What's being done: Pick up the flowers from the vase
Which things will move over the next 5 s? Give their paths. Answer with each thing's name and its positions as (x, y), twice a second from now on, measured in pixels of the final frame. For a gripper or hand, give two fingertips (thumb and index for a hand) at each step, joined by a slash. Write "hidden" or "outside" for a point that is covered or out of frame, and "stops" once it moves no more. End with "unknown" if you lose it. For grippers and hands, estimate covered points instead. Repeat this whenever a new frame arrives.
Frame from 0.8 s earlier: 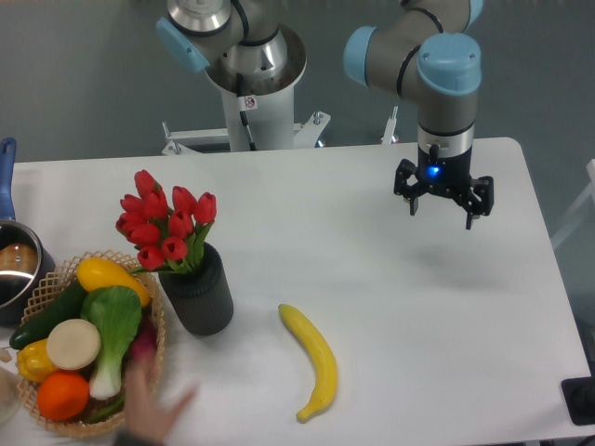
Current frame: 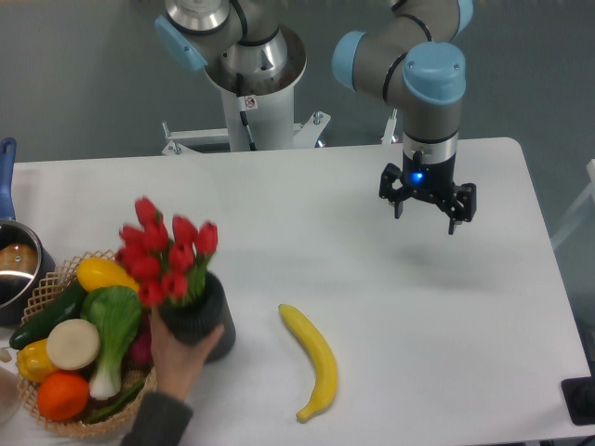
red tulip bouquet: (171, 259) (177, 311) (177, 311) (177, 311) (177, 311) (172, 311) (155, 306) (155, 289) (155, 260) (154, 225) (264, 226)
dark ribbed vase: (198, 318) (206, 363) (206, 363) (206, 363) (206, 363) (206, 360) (205, 349) (205, 345) stops
human hand: (221, 328)/(154, 309) (235, 389)/(164, 363) outside outside outside outside outside outside outside outside outside
gripper: (452, 229)/(402, 215) (416, 240)/(367, 223) (332, 289)/(285, 260) (262, 322)/(220, 278) (222, 330)/(186, 282) (189, 333)/(172, 307) (188, 322)/(188, 322) (192, 306)/(192, 306) (157, 262)/(157, 262) (152, 244)/(152, 244) (299, 220)/(299, 220)

